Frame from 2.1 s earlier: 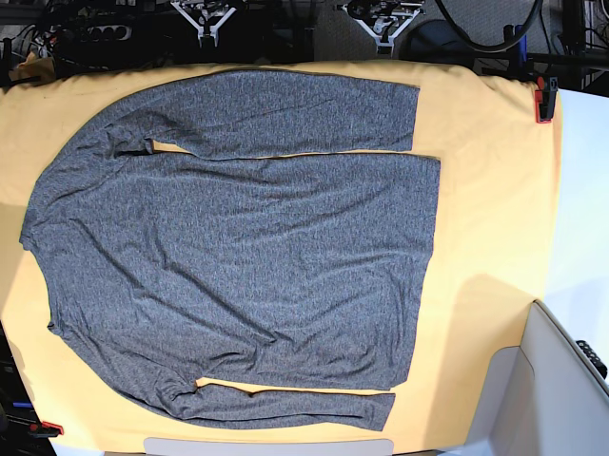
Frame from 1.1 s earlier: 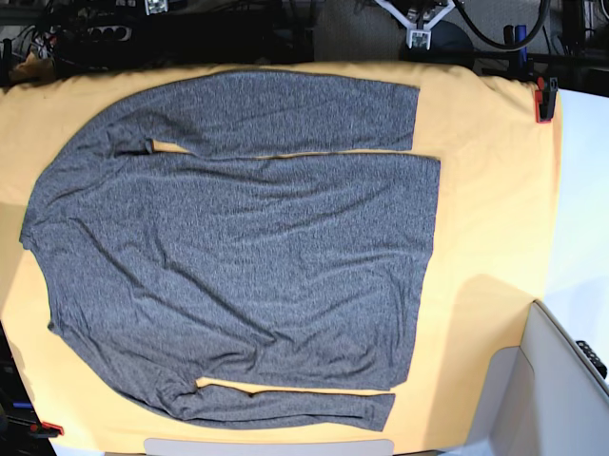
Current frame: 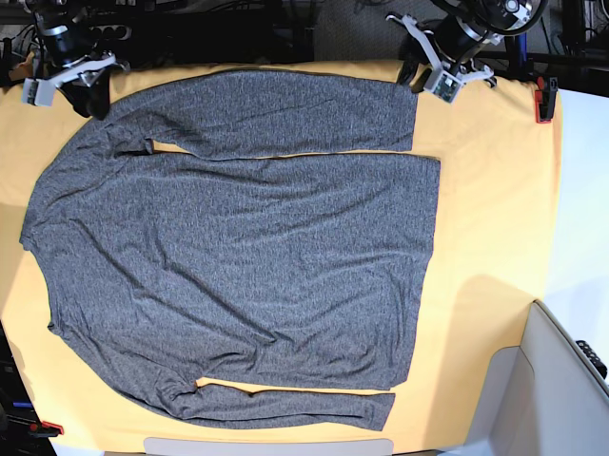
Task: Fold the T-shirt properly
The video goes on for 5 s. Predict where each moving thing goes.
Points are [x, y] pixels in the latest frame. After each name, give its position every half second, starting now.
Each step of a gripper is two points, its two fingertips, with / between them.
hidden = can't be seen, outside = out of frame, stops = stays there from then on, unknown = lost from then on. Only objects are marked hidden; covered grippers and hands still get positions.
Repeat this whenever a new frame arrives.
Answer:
grey long-sleeved T-shirt: [233, 247] [233, 247] [233, 247] [233, 247] [233, 247] [233, 247] [233, 247] [233, 247] [233, 246] [233, 261] [235, 279]
robot's left gripper: [414, 78]/[405, 73] [422, 99]/[407, 90] [424, 99]/[410, 90] [424, 98]/[410, 89] [462, 117]/[447, 109] [432, 103]/[413, 93] [423, 112]/[406, 106] [399, 107]/[384, 99] [395, 99]/[394, 98] [398, 117]/[397, 116] [402, 208]/[401, 207]
robot's right gripper: [108, 110]/[100, 108] [104, 112]/[97, 103] [101, 117]/[97, 106] [113, 142]/[110, 130] [122, 132]/[122, 131] [129, 134]/[129, 133] [130, 133]/[129, 133] [130, 133]/[130, 133] [129, 128]/[128, 127] [116, 124]/[115, 124] [109, 212]/[108, 211]

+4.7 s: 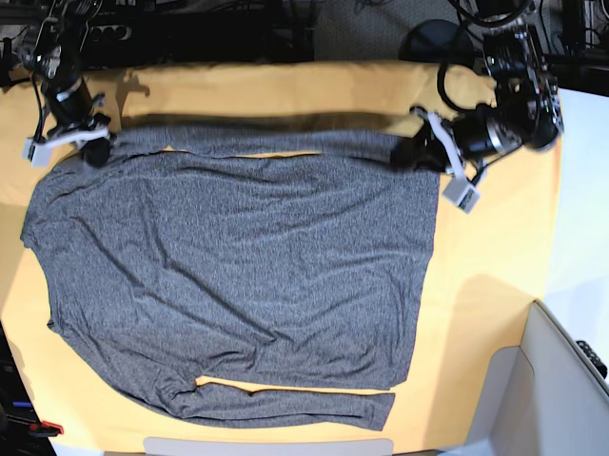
grey long-sleeved T-shirt: [233, 268] [235, 279] [234, 278] [234, 276] [234, 276] [234, 276] [234, 276] [234, 281] [237, 295] [233, 318] [233, 326]
robot's left gripper: [397, 153]/[396, 152] [402, 209]/[401, 208] [412, 194]/[401, 188] [435, 188]/[423, 181] [441, 182]/[428, 175] [439, 173]/[425, 167] [410, 169]/[400, 164] [407, 179]/[406, 178] [401, 243]/[400, 243] [417, 284]/[417, 284] [430, 305]/[429, 306]
robot's right gripper: [110, 157]/[109, 157] [111, 212]/[110, 212] [123, 197]/[117, 189] [93, 192]/[86, 177] [90, 200]/[84, 184] [92, 203]/[87, 187] [92, 203]/[88, 187] [98, 203]/[97, 202] [94, 255]/[93, 253] [96, 265]/[96, 264] [96, 272]/[95, 271]

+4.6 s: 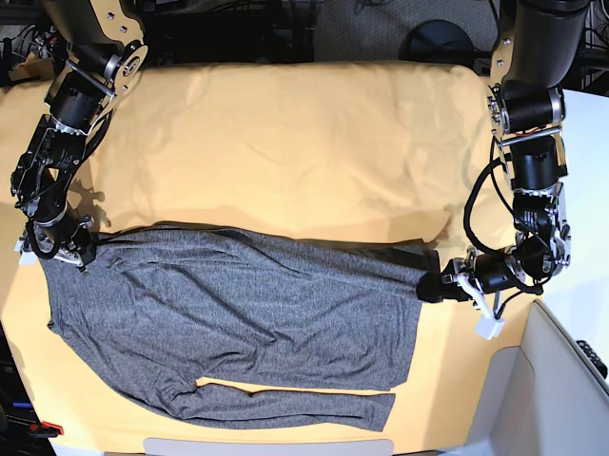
robot's left gripper: [418, 293]/[418, 293] [441, 312]/[440, 312] [437, 296]/[436, 296] [438, 286]/[437, 286] [420, 294]/[419, 295] [429, 290]/[418, 293] [429, 265]/[418, 269] stops
robot's right gripper: [96, 265]/[95, 263] [95, 275]/[95, 274] [95, 277]/[94, 275] [91, 276]/[90, 274] [91, 275]/[91, 274] [90, 277]/[83, 252] [54, 240]/[59, 217] [69, 245]/[75, 222] [75, 235]/[84, 209] [71, 247]/[83, 218] [70, 261]/[79, 231]

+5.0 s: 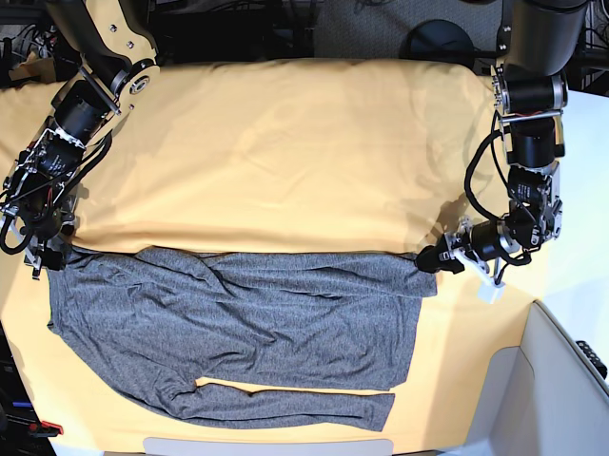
robot's right gripper: [70, 261]/[79, 231] [63, 264]/[70, 234] [53, 271]/[60, 241] [60, 285]/[68, 254] [66, 267]/[73, 236] [68, 269]/[73, 238] [67, 280]/[72, 249] [77, 290]/[80, 259] [72, 289]/[75, 258] [69, 281]/[72, 251] [71, 266]/[72, 254]

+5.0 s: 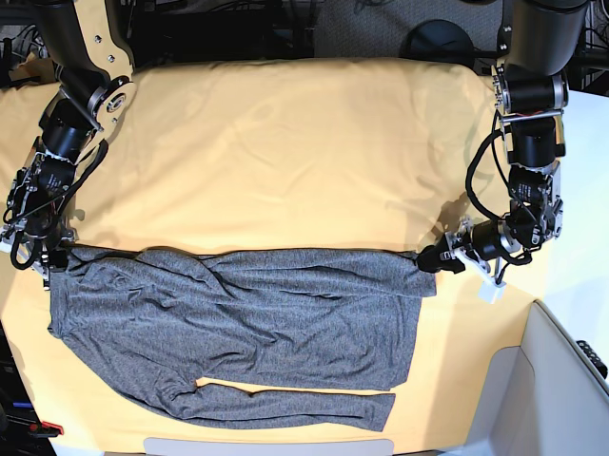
grey long-sleeved T-shirt: [233, 330] [233, 330] [233, 330] [233, 330] [235, 320] [237, 303] [240, 264] [241, 246] [241, 237] [240, 229] [240, 221]
robot's left gripper: [428, 263]/[417, 266] [442, 261]/[426, 266] [425, 266]/[409, 271] [408, 268]/[392, 273] [403, 272]/[401, 273] [431, 240]/[430, 240] [462, 194]/[460, 194] [471, 166]/[470, 166] [481, 165]/[479, 165] [479, 147]/[477, 147] [477, 126]/[476, 126]
robot's right gripper: [71, 266]/[72, 254] [72, 262]/[72, 252] [72, 255]/[72, 253] [72, 255]/[72, 253] [76, 253]/[76, 251] [74, 224]/[74, 222] [55, 191]/[55, 189] [58, 154]/[58, 152] [53, 157]/[52, 155] [49, 139]/[49, 138] [49, 129]/[48, 127]

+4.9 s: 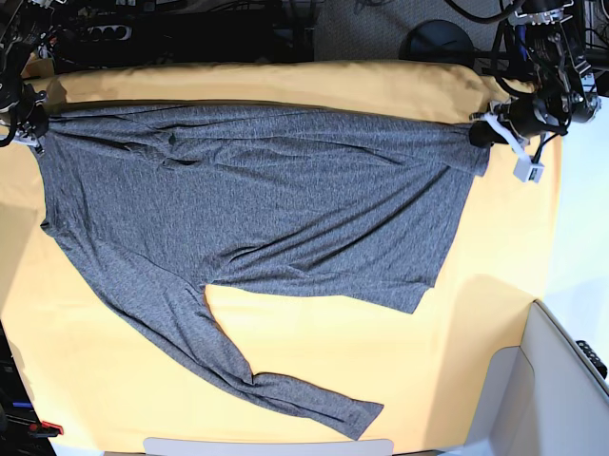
grey long-sleeved T-shirt: [240, 222] [239, 217] [238, 211] [239, 212] [238, 210] stops
robot's left gripper: [477, 136]/[476, 136] [474, 116]/[473, 116] [470, 111]/[469, 111] [472, 112]/[464, 111] [480, 118]/[467, 115] [481, 128]/[467, 125] [479, 126]/[466, 123] [488, 139]/[474, 136] [490, 209]/[475, 205] [467, 211]/[453, 206] [472, 210]/[458, 206]
robot's right gripper: [48, 134]/[47, 132] [50, 121]/[49, 120] [52, 124]/[51, 123] [61, 140]/[54, 131] [65, 126]/[56, 117] [67, 118]/[58, 109] [51, 97]/[43, 87] outside [25, 155]/[26, 142] [60, 272]/[53, 246] [101, 298]/[81, 282]

